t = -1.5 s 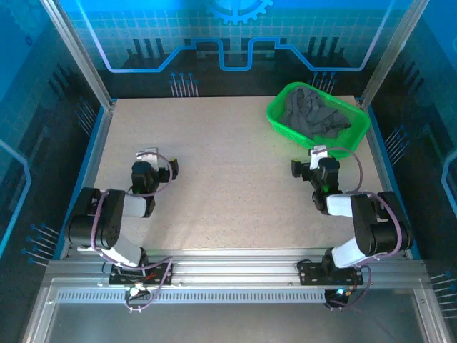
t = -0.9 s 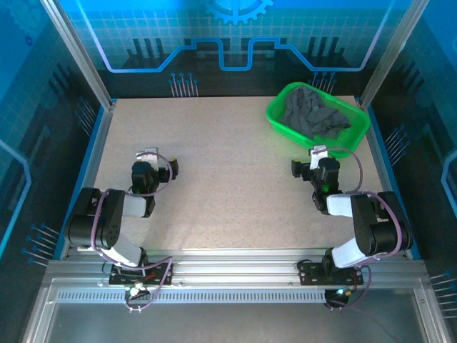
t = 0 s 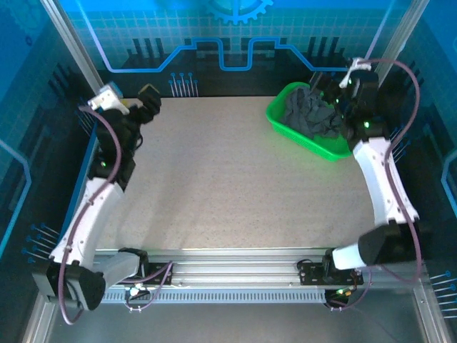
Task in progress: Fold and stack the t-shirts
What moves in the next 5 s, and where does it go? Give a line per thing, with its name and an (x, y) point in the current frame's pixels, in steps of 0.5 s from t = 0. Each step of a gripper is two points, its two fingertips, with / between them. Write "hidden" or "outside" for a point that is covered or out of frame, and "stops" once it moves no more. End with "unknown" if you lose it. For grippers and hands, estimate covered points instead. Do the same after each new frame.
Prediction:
dark grey t-shirt: (311, 114) (311, 106) (310, 97) (309, 88) (241, 131) (205, 156) (203, 161) (209, 160) (208, 162) (196, 166) (186, 170)
robot's left gripper: (128, 102)/(151, 89) (194, 126)/(211, 115) (193, 141)/(207, 128) (197, 146)/(212, 132) (179, 148)/(195, 132) (157, 167)/(173, 152) (176, 208)/(186, 191) (177, 199)/(178, 198) (178, 154)/(178, 153) (169, 124)/(173, 114) (174, 210)/(180, 198)
robot's right gripper: (318, 78)/(342, 86) (305, 104)/(322, 115) (306, 119)/(307, 119) (318, 62)/(318, 63) (252, 68)/(253, 68) (191, 140)/(209, 143) (239, 154)/(253, 156) (247, 164)/(248, 164) (244, 171)/(245, 171) (188, 198)/(201, 197) (241, 173)/(252, 175)

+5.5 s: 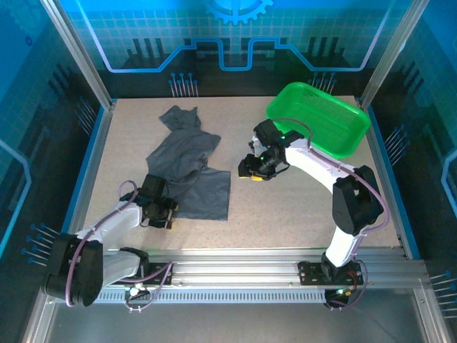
dark grey t-shirt: (186, 170) (182, 164) (171, 163) (171, 155) (208, 130) (210, 140) (204, 149) (198, 154) (194, 157) stops
robot's left gripper: (172, 221)/(175, 210) (156, 185)/(156, 184) (143, 186)/(143, 186) (136, 167)/(136, 167) (119, 101)/(119, 101) (122, 113)/(123, 113) (131, 138)/(131, 138) stops
robot's right gripper: (241, 176)/(252, 178) (239, 172)/(250, 175) (204, 147)/(215, 152) (213, 137)/(214, 137) (262, 72)/(262, 73) (248, 72)/(249, 72) (243, 137)/(256, 140) (242, 192)/(248, 193) (228, 197)/(234, 195) (224, 198)/(231, 195) (231, 196)/(231, 196)

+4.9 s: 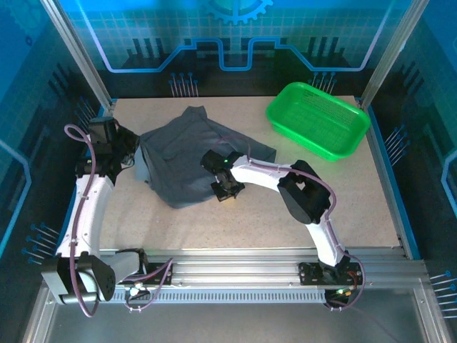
dark grey t-shirt: (194, 157) (199, 155) (206, 149) (217, 143) (223, 142) (218, 148) (211, 154) (214, 127) (198, 65) (208, 145) (204, 149)
green plastic basket: (318, 120) (318, 120) (318, 120) (341, 119) (346, 119) stops
robot's left gripper: (134, 139)/(134, 138) (134, 139)/(134, 139) (137, 138)/(137, 137) (168, 151)/(168, 151) (171, 150)/(171, 150) (135, 105)/(135, 105) (95, 72)/(95, 71) (126, 65)/(126, 65) (90, 46)/(90, 46) (154, 196)/(157, 180) (155, 205)/(158, 195)
robot's right gripper: (227, 195)/(227, 195) (257, 173)/(257, 173) (255, 140)/(255, 140) (283, 130)/(284, 130) (287, 122)/(288, 122) (296, 101)/(297, 101) (319, 80)/(319, 80) (286, 45)/(286, 45) (332, 39)/(332, 39) (301, 164)/(311, 171) (287, 176)/(297, 180)

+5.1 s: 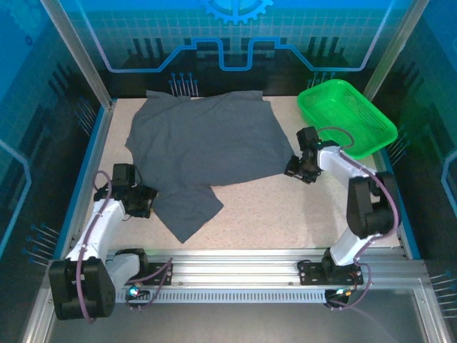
dark grey t-shirt: (203, 150) (203, 150) (203, 150) (202, 152) (202, 153) (202, 153) (210, 153) (218, 153) (225, 153) stops
robot's left gripper: (151, 209)/(155, 196) (164, 221)/(170, 210) (176, 242)/(182, 233) (171, 233)/(171, 233) (169, 231)/(169, 231) (163, 226)/(164, 226) (153, 232)/(153, 232) (162, 189)/(162, 189) (164, 152)/(164, 152) (160, 147)/(160, 147) (160, 148)/(160, 148)
robot's right gripper: (289, 175)/(299, 179) (294, 166)/(304, 170) (287, 164)/(298, 167) (294, 168)/(303, 172) (296, 170)/(303, 173) (300, 178)/(300, 178) (311, 212)/(312, 213) (312, 193)/(313, 193) (308, 171)/(308, 171) (308, 167)/(308, 167) (306, 165)/(307, 165)

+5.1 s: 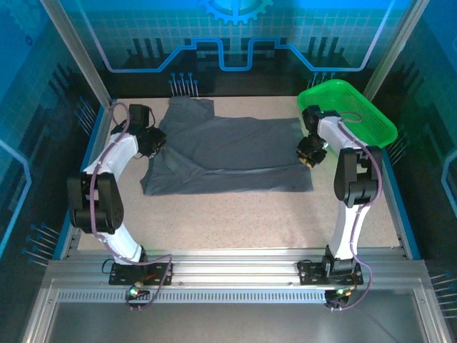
dark grey t-shirt: (225, 152) (225, 152) (225, 152) (224, 152) (223, 164) (224, 181) stops
robot's left gripper: (161, 146)/(162, 144) (149, 177)/(155, 167) (146, 196)/(152, 187) (147, 188)/(148, 188) (142, 212)/(142, 212) (140, 232)/(142, 227) (154, 218)/(159, 205) (178, 224)/(181, 213) (183, 216)/(183, 215) (190, 198)/(191, 198) (201, 183)/(201, 183)
robot's right gripper: (305, 162)/(309, 165) (305, 169)/(317, 177) (301, 186)/(313, 195) (307, 186)/(308, 186) (311, 209)/(312, 210) (314, 224)/(318, 227) (271, 185)/(284, 190) (242, 183)/(253, 185) (242, 184)/(252, 187) (245, 184)/(254, 186) (248, 183)/(257, 186)

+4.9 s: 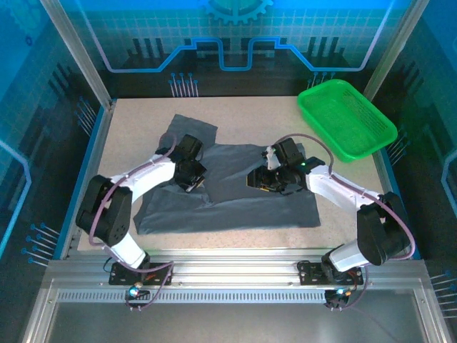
robot's left gripper: (200, 183)/(200, 183) (211, 181)/(211, 181) (203, 182)/(213, 178) (169, 179)/(175, 172) (163, 134)/(167, 126) (166, 116)/(172, 108) (175, 124)/(181, 117) (177, 126)/(177, 126) (178, 124)/(178, 124) (184, 136)/(184, 136) (184, 136)/(184, 136)
robot's right gripper: (248, 183)/(257, 186) (249, 183)/(258, 185) (250, 184)/(259, 187) (279, 181)/(289, 186) (279, 145)/(289, 148) (276, 146)/(287, 150) (274, 145)/(285, 149) (281, 147)/(291, 151) (294, 144)/(305, 147) (294, 142)/(304, 145) (295, 143)/(301, 145)

